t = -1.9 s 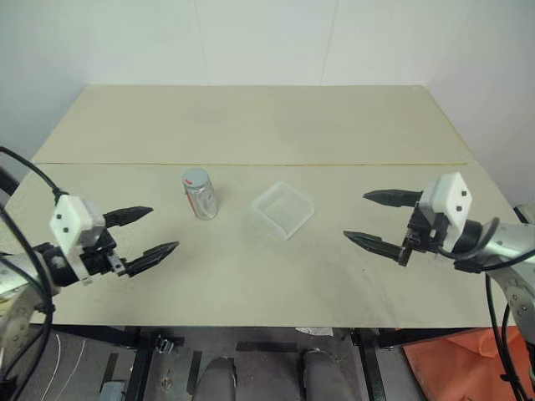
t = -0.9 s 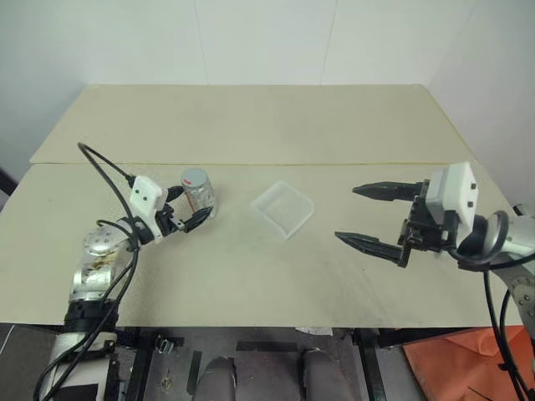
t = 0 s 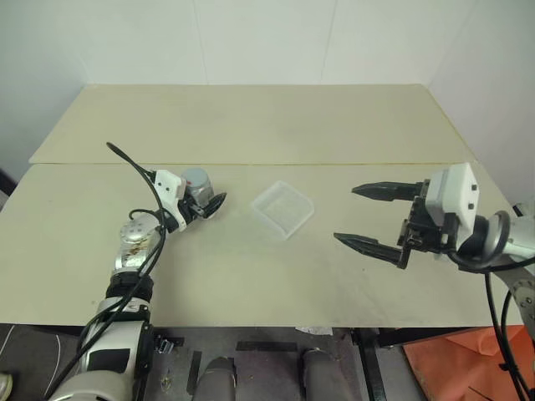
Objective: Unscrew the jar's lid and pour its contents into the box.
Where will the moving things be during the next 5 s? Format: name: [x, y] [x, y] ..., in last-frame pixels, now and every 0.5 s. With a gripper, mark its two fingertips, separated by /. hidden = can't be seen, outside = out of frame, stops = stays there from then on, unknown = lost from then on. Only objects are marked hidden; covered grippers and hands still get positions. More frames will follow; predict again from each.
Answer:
silver jar with red label: [201, 196] [202, 194] [217, 191] [247, 188] [258, 187] [258, 198] [253, 212] [248, 203] [247, 193] [245, 192] [242, 191]
grey lid with red mark: [195, 177] [195, 175] [211, 170] [243, 163] [257, 164] [260, 174] [261, 189] [251, 176] [247, 165] [244, 165] [240, 164]
left gripper: [201, 178]/[227, 193] [204, 177]/[226, 190] [228, 177]/[242, 190] [270, 179]/[276, 198] [282, 182]/[288, 204] [281, 193]/[286, 216] [275, 207]/[277, 231] [272, 195]/[274, 218] [271, 180]/[275, 202] [268, 179]/[272, 202] [264, 178]/[269, 201]
right gripper: [351, 190]/[334, 234] [349, 191]/[332, 236] [326, 170]/[308, 216] [279, 139]/[258, 182] [257, 143]/[237, 177] [253, 157]/[246, 189] [247, 171]/[255, 207] [245, 154]/[242, 195] [296, 139]/[276, 170] [298, 137]/[277, 168] [299, 135]/[279, 167]

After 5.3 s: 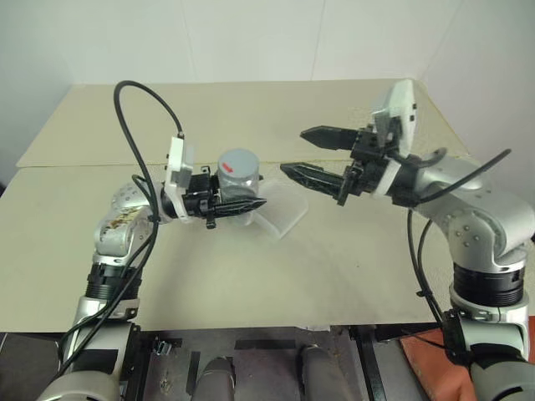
silver jar with red label: [240, 190] [248, 187] [249, 187] [247, 193] [244, 196] [242, 199] [240, 201] [240, 201] [240, 200] [234, 198] [235, 197]
grey lid with red mark: [238, 164] [247, 160] [248, 160] [248, 166] [244, 170] [240, 173] [237, 176] [237, 175] [238, 175] [230, 172] [232, 171]
left gripper: [262, 178]/[267, 200] [270, 176]/[276, 197] [271, 176]/[277, 197] [271, 183]/[275, 206] [268, 185]/[273, 208] [265, 187]/[270, 210] [263, 189]/[268, 211] [264, 188]/[269, 211] [264, 188]/[269, 211] [261, 185]/[263, 210] [262, 185]/[265, 209]
right gripper: [300, 134]/[280, 166] [262, 141]/[242, 177] [244, 145]/[227, 176] [236, 153]/[227, 182] [245, 149]/[233, 184] [254, 146]/[240, 185] [256, 146]/[239, 189] [248, 148]/[229, 188] [240, 150]/[218, 187] [294, 127]/[269, 157] [290, 119]/[265, 152]

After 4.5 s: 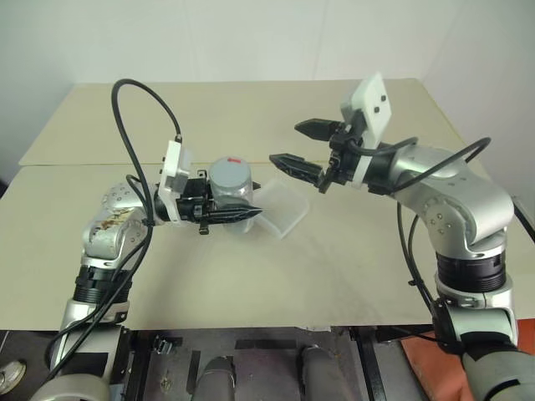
silver jar with red label: [234, 198] [235, 197] [237, 196] [238, 195] [238, 193] [238, 190] [242, 186] [242, 187] [242, 189] [234, 177] [225, 157]
grey lid with red mark: [230, 172] [232, 171] [235, 170] [237, 168] [235, 166] [235, 164] [239, 160] [243, 153] [257, 116] [323, 161] [353, 209]
left gripper: [261, 185]/[263, 210] [262, 185]/[265, 209] [264, 184]/[267, 206] [265, 182]/[268, 206] [264, 180]/[267, 204] [263, 178]/[267, 201] [265, 174]/[270, 196] [266, 175]/[271, 198] [266, 177]/[270, 199] [248, 165]/[259, 181] [227, 147]/[244, 155]
right gripper: [294, 127]/[269, 157] [290, 119]/[265, 152] [258, 133]/[235, 170] [232, 144]/[211, 181] [264, 140]/[241, 175] [286, 135]/[262, 169] [261, 132]/[238, 171] [246, 132]/[223, 166] [257, 101]/[237, 127] [325, 150]/[305, 164] [369, 192]/[342, 203]

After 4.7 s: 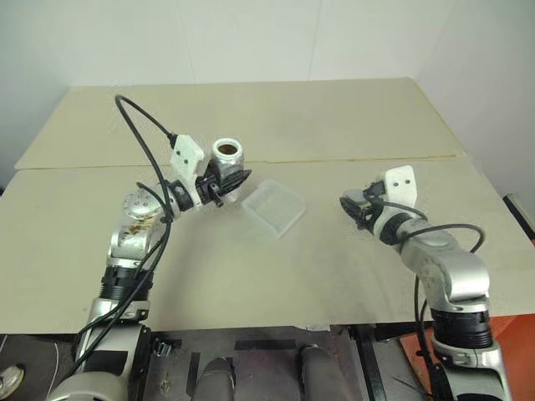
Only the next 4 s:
silver jar with red label: [228, 170] [222, 148] [272, 153] [279, 150] [245, 141] [217, 159] [216, 179] [218, 186] [219, 190]
grey lid with red mark: [355, 200] [351, 215] [354, 216] hidden hidden hidden hidden hidden [355, 216]
left gripper: [237, 157]/[252, 170] [220, 140]/[238, 145] [288, 154]/[297, 150] [294, 150]/[303, 146] [249, 137]/[265, 139] [214, 149]/[235, 155] [196, 170]/[219, 183] [171, 183]/[194, 209] [150, 190]/[171, 226]
right gripper: [360, 189]/[340, 198] [375, 195]/[344, 206] [349, 183]/[324, 207] [346, 181]/[321, 206] [347, 177]/[323, 204] [347, 176]/[322, 203] [347, 182]/[323, 210] [349, 191]/[327, 219] [350, 196]/[329, 225]

